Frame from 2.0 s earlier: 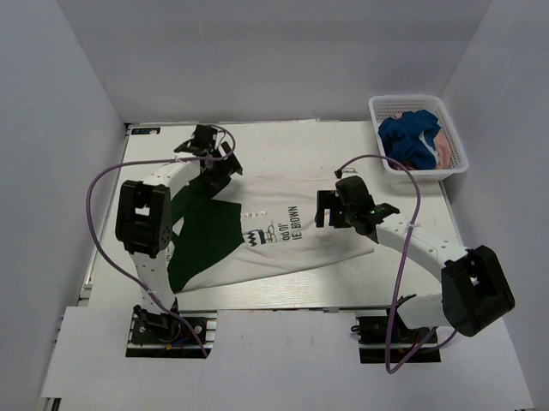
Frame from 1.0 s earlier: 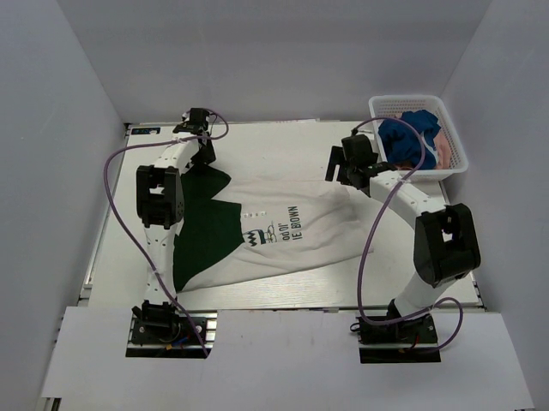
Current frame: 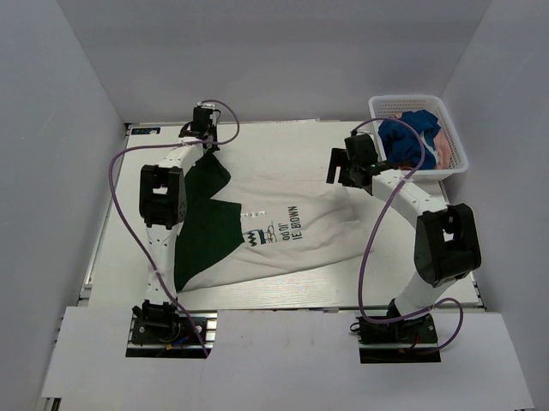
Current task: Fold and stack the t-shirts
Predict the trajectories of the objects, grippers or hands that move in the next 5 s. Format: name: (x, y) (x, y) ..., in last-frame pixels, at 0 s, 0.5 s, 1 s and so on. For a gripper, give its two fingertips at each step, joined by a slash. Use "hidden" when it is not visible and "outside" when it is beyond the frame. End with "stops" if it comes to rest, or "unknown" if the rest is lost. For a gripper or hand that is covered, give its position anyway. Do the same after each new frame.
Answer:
white and green t-shirt: (255, 223) (255, 222) (253, 220) (253, 220) (253, 220) (253, 219) (253, 216) (254, 212) (254, 221) (257, 236) (257, 238)
robot's left gripper: (210, 148)/(210, 148) (211, 140)/(230, 143) (166, 152)/(188, 142) (173, 156)/(184, 149) (185, 150)/(185, 150) (187, 144)/(187, 144) (188, 142)/(188, 142) (187, 130)/(187, 130) (187, 153)/(187, 153) (183, 210)/(183, 210) (178, 262)/(194, 240)
robot's right gripper: (332, 178)/(357, 181) (333, 179)/(358, 181) (328, 181)/(353, 183) (331, 183)/(356, 185) (331, 176)/(355, 179) (330, 177)/(348, 179) (336, 172)/(336, 172) (334, 154)/(334, 154) (342, 167)/(342, 167) (349, 193)/(349, 193) (344, 216)/(367, 221)

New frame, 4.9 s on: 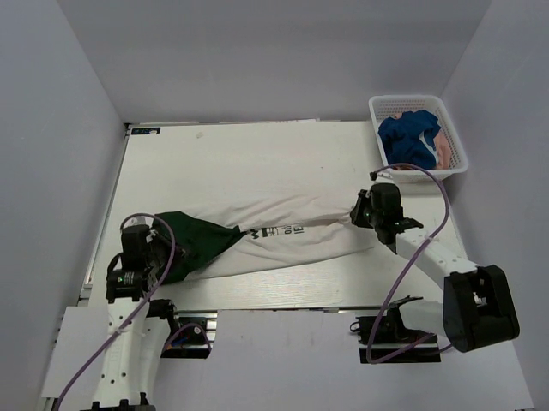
white and green t-shirt: (257, 238) (257, 238) (257, 238) (265, 214) (272, 189) (273, 193) (265, 201) stops
robot's left gripper: (188, 252)/(191, 248) (177, 253)/(194, 231) (188, 250)/(205, 229) (191, 235)/(209, 215) (218, 159)/(233, 144) (241, 128)/(251, 116) (246, 126)/(256, 114) (237, 107)/(253, 96) (251, 214)/(271, 204) stops
robot's right gripper: (350, 213)/(356, 214) (335, 208)/(359, 209) (316, 208)/(338, 208) (349, 199)/(374, 203) (321, 215)/(344, 213) (279, 268)/(295, 256) (280, 279)/(293, 259) (292, 276)/(306, 261) (301, 270)/(306, 265) (305, 262)/(305, 262) (302, 283)/(320, 269)

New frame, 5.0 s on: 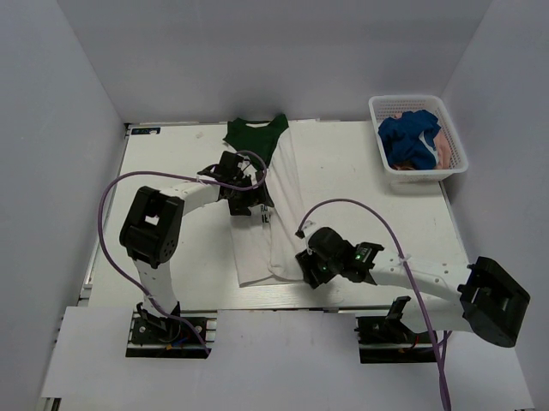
white and green t-shirt: (267, 202) (267, 202) (267, 202) (267, 202) (265, 205) (264, 191) (264, 180) (262, 176) stops
robot's left gripper: (251, 214)/(272, 206) (242, 229)/(267, 223) (231, 282)/(252, 274) (251, 283)/(251, 283) (251, 287)/(251, 287) (259, 226)/(259, 226) (250, 187)/(250, 187) (240, 180)/(240, 180) (229, 176)/(250, 164) (229, 187)/(251, 177) (233, 218)/(254, 209)
robot's right gripper: (305, 279)/(317, 270) (295, 277)/(316, 265) (303, 275)/(326, 274) (308, 280)/(309, 280) (304, 287)/(304, 287) (291, 227)/(291, 227) (292, 190)/(292, 190) (287, 176)/(287, 176) (275, 167)/(296, 169) (276, 187)/(297, 187) (274, 211)/(292, 212)

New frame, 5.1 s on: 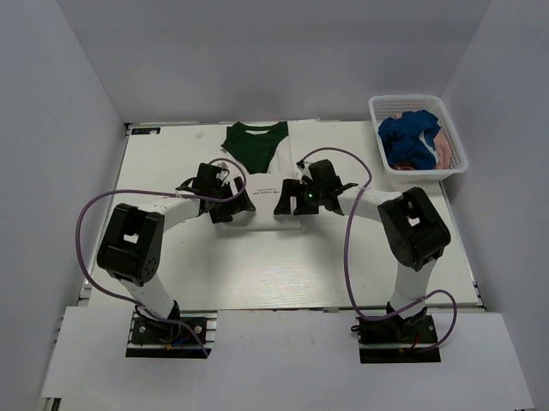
white and green t-shirt: (262, 176) (260, 178) (260, 178) (260, 178) (261, 186) (259, 199) (256, 188) (254, 181) stops
robot's left gripper: (232, 218)/(254, 210) (219, 215)/(243, 207) (217, 235)/(236, 227) (221, 227)/(229, 224) (226, 233)/(226, 233) (225, 227)/(225, 227) (218, 181)/(218, 181) (220, 150)/(220, 150) (211, 157)/(233, 146) (216, 168)/(238, 157) (232, 178)/(251, 168)
robot's right gripper: (275, 212)/(294, 212) (282, 206)/(301, 204) (283, 228)/(301, 229) (279, 224)/(296, 226) (293, 233)/(293, 233) (299, 231)/(299, 231) (291, 191)/(291, 191) (288, 162)/(288, 162) (290, 148)/(304, 156) (252, 174)/(262, 174) (261, 184)/(271, 190)

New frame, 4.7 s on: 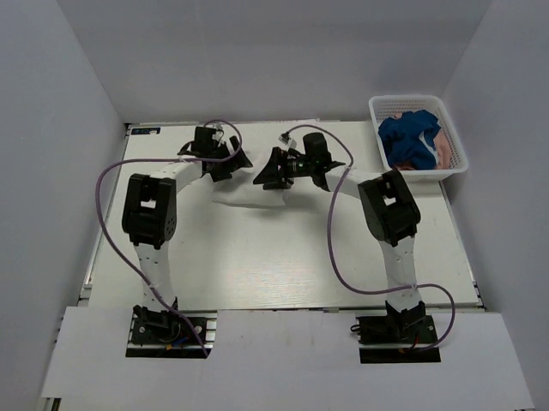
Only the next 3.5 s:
white and green t-shirt: (252, 178) (252, 178) (252, 177) (248, 176) (215, 168) (177, 159) (171, 156) (171, 156)
robot's left gripper: (232, 175)/(251, 165) (230, 178)/(250, 169) (209, 165)/(233, 159) (215, 170)/(221, 169) (183, 163)/(183, 163) (142, 154)/(142, 154) (116, 144)/(138, 144) (116, 140)/(141, 126)
robot's right gripper: (254, 181)/(263, 186) (261, 184)/(271, 189) (263, 157)/(276, 150) (275, 179)/(290, 173) (279, 186)/(295, 180) (281, 194)/(296, 189) (283, 198)/(299, 193) (297, 202)/(314, 195)

